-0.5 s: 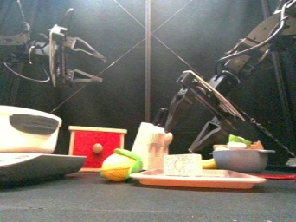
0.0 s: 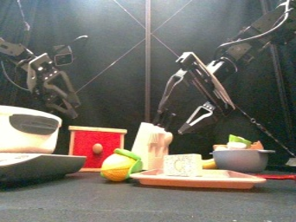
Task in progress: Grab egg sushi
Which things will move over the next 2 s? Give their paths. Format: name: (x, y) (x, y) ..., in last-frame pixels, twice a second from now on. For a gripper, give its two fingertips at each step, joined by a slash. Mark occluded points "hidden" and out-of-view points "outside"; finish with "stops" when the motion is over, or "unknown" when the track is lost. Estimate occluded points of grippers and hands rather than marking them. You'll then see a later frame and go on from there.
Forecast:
left gripper: (79, 105)/(76, 118) (59, 116)/(54, 121) (41, 131)/(25, 132) (41, 141)/(21, 141) (41, 151)/(17, 151)
right gripper: (159, 113)/(180, 133) (157, 103)/(174, 126) (151, 96)/(167, 118) (152, 101)/(169, 123) (153, 107)/(170, 128)

